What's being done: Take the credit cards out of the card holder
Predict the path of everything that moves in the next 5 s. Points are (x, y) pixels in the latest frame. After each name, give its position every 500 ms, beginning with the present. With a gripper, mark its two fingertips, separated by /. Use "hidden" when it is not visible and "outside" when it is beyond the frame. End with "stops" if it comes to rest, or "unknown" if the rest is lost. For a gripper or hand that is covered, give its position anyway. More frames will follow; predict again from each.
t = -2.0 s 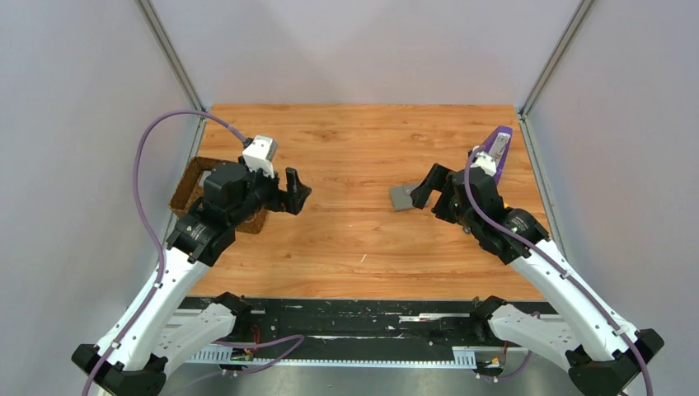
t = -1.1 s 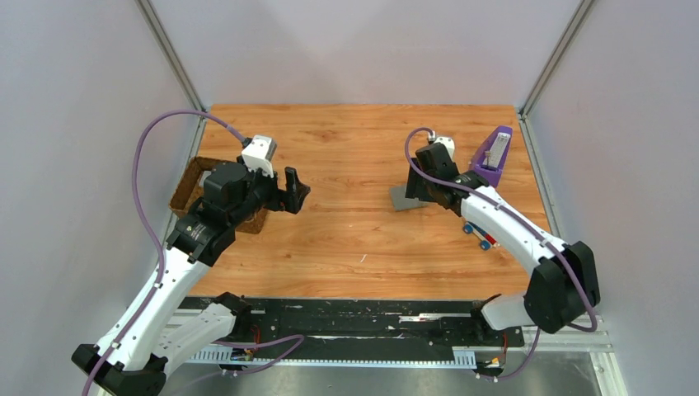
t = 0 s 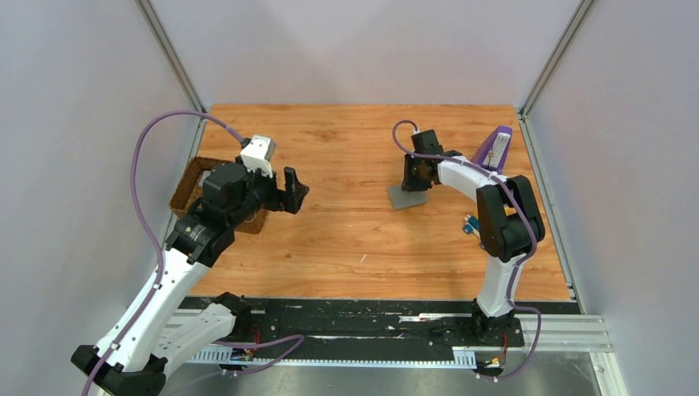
grey card holder: (407, 197) (407, 197) (407, 197) (386, 235) (374, 251) stops
robot's left gripper: (276, 179)/(308, 187) (276, 180)/(308, 187) (276, 180)/(308, 187) (277, 182)/(308, 189) (305, 209)/(332, 214) (308, 217)/(334, 216) (304, 219)/(331, 217) stops
robot's right gripper: (404, 187)/(408, 187) (403, 183)/(410, 183) (405, 185)/(408, 185) (386, 225)/(389, 226) (376, 232)/(381, 234) (374, 234)/(380, 231) (368, 243)/(374, 240) (371, 241)/(374, 239) (371, 243)/(375, 241) (370, 248)/(377, 244) (375, 244)/(375, 244)

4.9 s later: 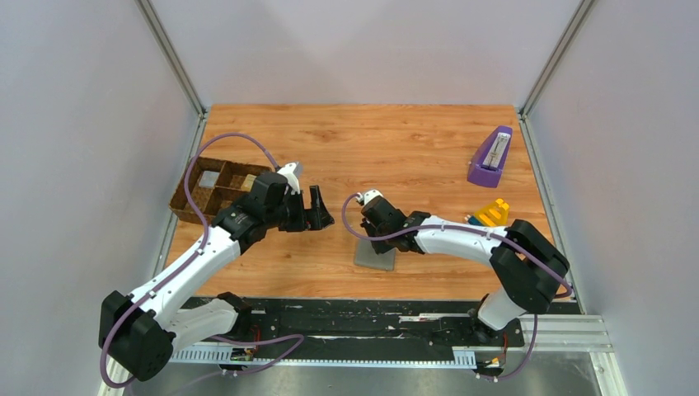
robot's left gripper: (307, 223)/(333, 220) (309, 225)/(335, 222) (323, 235)/(348, 232) (345, 244)/(368, 241) (347, 246)/(370, 243) (351, 249)/(369, 247) (359, 253)/(369, 252) (367, 256)/(373, 256) (378, 257)/(381, 257) (392, 250)/(396, 251) (402, 251)/(405, 251)
robot's right gripper: (375, 244)/(375, 244) (374, 244)/(374, 244) (394, 242)/(394, 242) (388, 242)/(388, 242) (394, 243)/(394, 243) (416, 254)/(416, 254) (420, 256)/(420, 256) (421, 258)/(426, 261) (411, 225)/(422, 230) (405, 231)/(412, 234) (391, 249)/(396, 250)

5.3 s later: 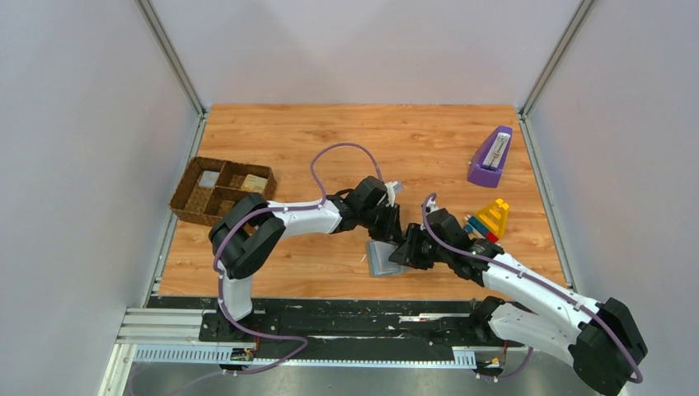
robot's left gripper: (401, 243)/(405, 244) (369, 240)/(376, 240) (362, 254)/(370, 253) (363, 255)/(371, 254) (363, 256)/(371, 255) (360, 255)/(368, 254) (362, 251)/(370, 251) (368, 253)/(375, 252) (379, 244)/(386, 244) (393, 244)/(399, 244) (398, 240)/(405, 240)
robot's right gripper: (391, 258)/(396, 260) (389, 256)/(402, 259) (383, 258)/(402, 260) (381, 258)/(404, 258) (381, 259)/(403, 258) (384, 260)/(396, 260) (378, 259)/(385, 260) (386, 255)/(395, 258) (396, 256)/(404, 259) (402, 250)/(412, 253) (391, 250)/(398, 251)

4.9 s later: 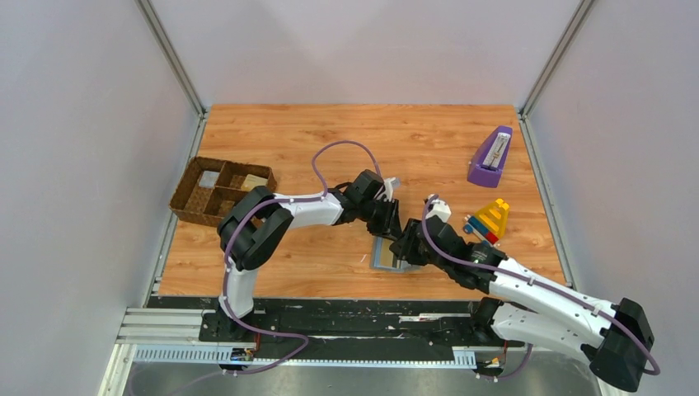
robot's left gripper: (399, 240)/(405, 240) (394, 241)/(400, 241) (387, 239)/(393, 239) (378, 246)/(384, 247) (377, 251)/(383, 251) (377, 252)/(380, 252) (373, 255)/(376, 255) stops
robot's right gripper: (392, 247)/(399, 248) (395, 255)/(402, 257) (400, 254)/(404, 255) (398, 253)/(401, 254) (400, 258)/(402, 259) (398, 258)/(400, 258) (396, 258)/(396, 258) (394, 261)/(394, 261) (392, 256)/(394, 257) stops

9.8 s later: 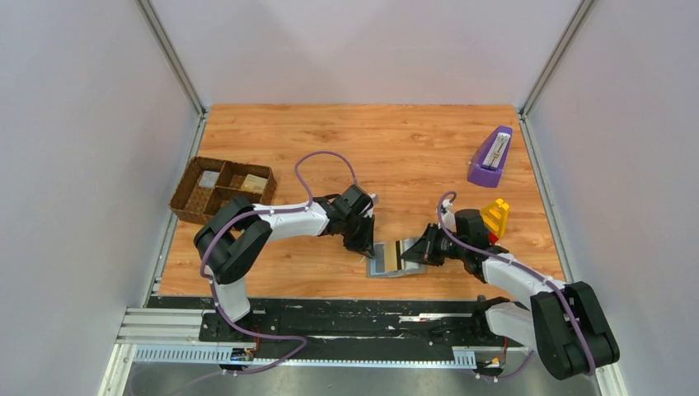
gold credit card: (393, 256) (401, 253) (393, 245) (386, 244) (372, 240) (367, 235) (364, 236) (359, 239) hidden (372, 243) (375, 226)
robot's left gripper: (372, 256)/(374, 256) (367, 255)/(374, 256) (367, 224)/(380, 222) (366, 223)/(381, 218) (366, 232)/(380, 226) (356, 237)/(370, 231) (353, 238)/(368, 230) (352, 249)/(367, 240) (362, 244)/(363, 244) (367, 234)/(367, 234) (367, 215)/(367, 215)
robot's right gripper: (402, 255)/(402, 255) (407, 251)/(407, 251) (399, 244)/(399, 244) (391, 246)/(391, 246) (379, 246)/(379, 246) (380, 246)/(380, 246) (377, 248)/(377, 248) (374, 250)/(374, 250) (371, 254)/(371, 254) (373, 245)/(387, 236) (376, 243)/(399, 229)

